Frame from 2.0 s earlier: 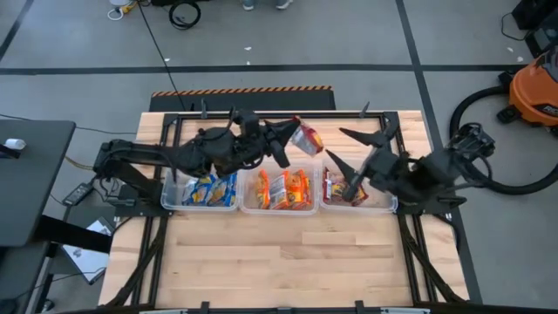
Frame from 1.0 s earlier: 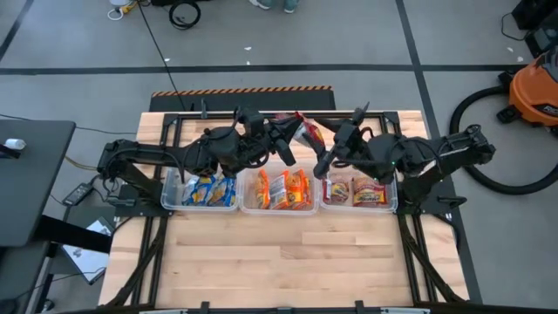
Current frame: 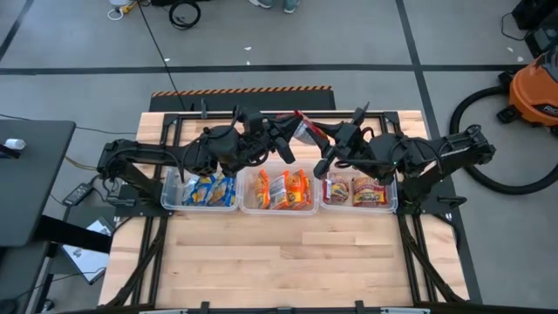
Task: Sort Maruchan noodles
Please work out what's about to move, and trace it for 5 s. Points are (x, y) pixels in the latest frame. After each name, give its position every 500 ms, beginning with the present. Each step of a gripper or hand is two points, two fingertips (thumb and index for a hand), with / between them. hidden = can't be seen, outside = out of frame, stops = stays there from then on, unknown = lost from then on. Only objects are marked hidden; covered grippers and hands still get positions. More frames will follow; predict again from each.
red Maruchan noodle packet: (307, 130) (307, 129) (327, 145) (346, 160) (354, 168) (355, 171) (356, 174) (357, 179) stops
robot's left gripper: (301, 117)/(302, 117) (300, 116)/(302, 118) (280, 104)/(286, 112) (253, 117)/(263, 133) (255, 132)/(264, 148) (256, 135)/(264, 152) (256, 140)/(263, 157) (256, 140)/(263, 157) (256, 140)/(263, 157) (259, 147)/(266, 164) (270, 152)/(277, 169)
robot's right gripper: (306, 128)/(311, 122) (309, 125)/(309, 124) (316, 125)/(316, 125) (353, 152)/(353, 152) (363, 168)/(364, 168) (359, 169)/(360, 169) (358, 168)/(358, 168) (356, 179)/(360, 179) (358, 179)/(366, 179) (363, 184)/(371, 181) (374, 187)/(379, 181)

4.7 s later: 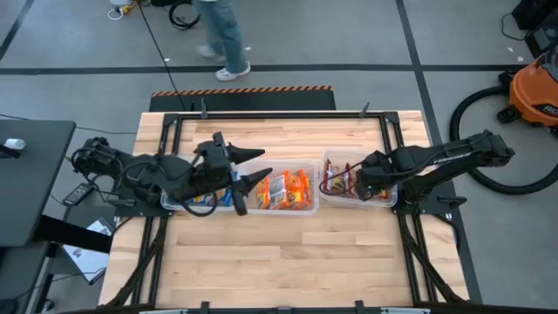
robot's right gripper: (371, 187)/(378, 182) (382, 190)/(386, 182) (383, 198)/(386, 186) (386, 194)/(386, 189) (386, 199)/(386, 199) (365, 190)/(365, 189) (389, 187)/(389, 186) (390, 192)/(394, 185) (388, 192)/(393, 184) (392, 195)/(395, 190) (386, 187)/(386, 187)

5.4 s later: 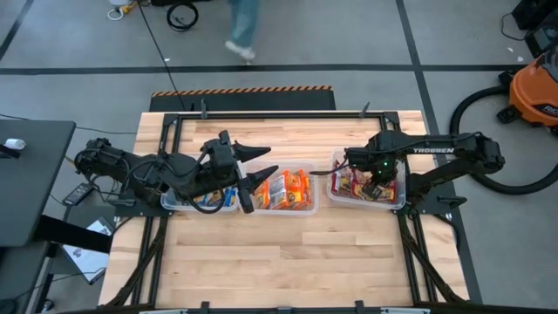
red Maruchan noodle packet: (360, 183) (360, 184) (360, 185) (358, 184) (358, 185) (358, 186) (358, 186) (358, 186) (357, 187) (351, 191) (351, 191)
dark red and white noodle packet: (343, 179) (343, 179) (343, 180) (342, 180) (342, 180) (342, 180) (342, 180) (342, 180) (340, 182) (335, 188) (335, 188)
robot's left gripper: (271, 149)/(278, 166) (272, 153)/(278, 170) (272, 155)/(278, 172) (271, 158)/(277, 176) (271, 157)/(277, 175) (275, 160)/(281, 177) (275, 164)/(282, 181) (274, 160)/(281, 175) (274, 157)/(281, 170) (265, 158)/(272, 171) (281, 184)/(281, 186)
robot's right gripper: (384, 186)/(385, 184) (388, 192)/(393, 183) (390, 192)/(394, 186) (380, 186)/(380, 186) (366, 185)/(369, 182) (347, 176)/(353, 169) (348, 184)/(352, 176) (344, 177)/(348, 169) (328, 194)/(331, 186) (327, 199)/(329, 191) (329, 172)/(329, 171)

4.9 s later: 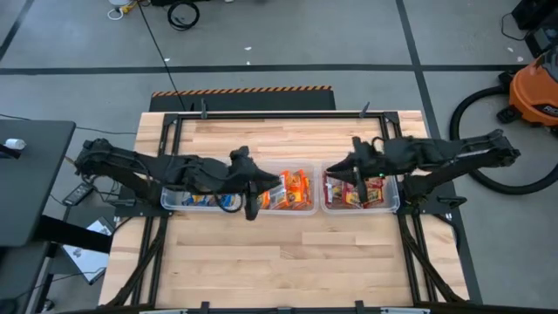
orange shop vacuum with black hose: (537, 92) (537, 92) (537, 92) (537, 92) (537, 92) (537, 92) (537, 92) (537, 92) (537, 92) (534, 91) (513, 87)
hand on the left: outside outside outside outside outside outside outside (473, 12)/(467, 14) (485, 30)/(480, 34) outside outside
hand on the right: outside outside outside outside outside outside outside (489, 80)/(491, 88) (487, 42)/(491, 50) (490, 20)/(495, 24) outside
robot's left gripper: (278, 177)/(280, 182) (265, 168)/(265, 169) (258, 162)/(258, 162) (227, 174)/(227, 175) (207, 179)/(207, 179) (209, 182)/(209, 183) (215, 190)/(215, 191) stops
robot's right gripper: (326, 175)/(326, 170) (352, 172)/(351, 168) (356, 166)/(356, 162) (368, 160)/(368, 156) (362, 168)/(362, 165) (355, 159)/(355, 156) (350, 176)/(350, 172) (347, 180)/(347, 177) stops

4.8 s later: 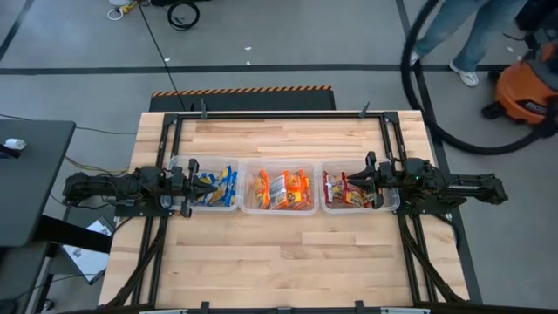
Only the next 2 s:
orange shop vacuum with black hose: (529, 88) (489, 86) (449, 84) (424, 84) (418, 84)
hand on the right: outside outside (448, 40)/(446, 47) (470, 23)/(471, 31) outside

